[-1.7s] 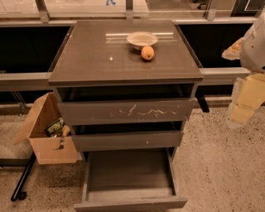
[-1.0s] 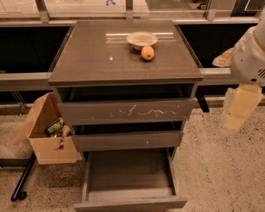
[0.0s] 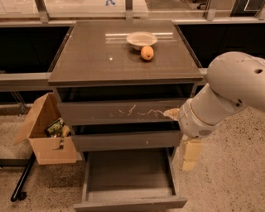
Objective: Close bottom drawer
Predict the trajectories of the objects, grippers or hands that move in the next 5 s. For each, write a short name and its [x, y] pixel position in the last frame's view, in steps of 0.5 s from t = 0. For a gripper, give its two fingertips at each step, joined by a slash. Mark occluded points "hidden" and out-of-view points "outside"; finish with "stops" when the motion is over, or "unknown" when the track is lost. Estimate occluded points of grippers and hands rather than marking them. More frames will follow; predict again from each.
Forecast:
robot gripper with yellow fingers: [164, 114]/[186, 171] [161, 122]/[186, 178] [159, 131]/[186, 185] [158, 153]/[189, 206] [157, 165]/[189, 210] [158, 173]/[189, 210] [160, 179]/[189, 210] [161, 184]/[188, 210] [163, 189]/[186, 210] [160, 196]/[179, 210] [157, 204]/[171, 210]

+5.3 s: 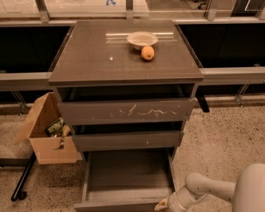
gray bottom drawer: [130, 180] [130, 180] [130, 180] [130, 179] [130, 177] [130, 174] [130, 174] [130, 172] [129, 166] stops
robot gripper with yellow fingers: [155, 209]/[166, 210] [156, 210]/[157, 210] [154, 210]/[155, 210] [152, 210]/[153, 210] [152, 209]/[153, 210] [152, 206]/[153, 210] [152, 206]/[154, 210] [151, 196]/[159, 210] [152, 190]/[161, 210] [151, 189]/[158, 204] [151, 188]/[154, 196]

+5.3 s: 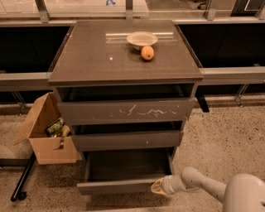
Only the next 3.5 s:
gray bottom drawer: [129, 164] [129, 161] [129, 158] [129, 158] [129, 154] [129, 148] [129, 145] [129, 145]
robot gripper with yellow fingers: [151, 188]/[152, 190] [151, 183]/[152, 186] [151, 181]/[152, 183] [151, 179]/[151, 185] [153, 171]/[154, 191] [154, 161]/[155, 194] [152, 159]/[154, 189] [151, 159]/[154, 187]

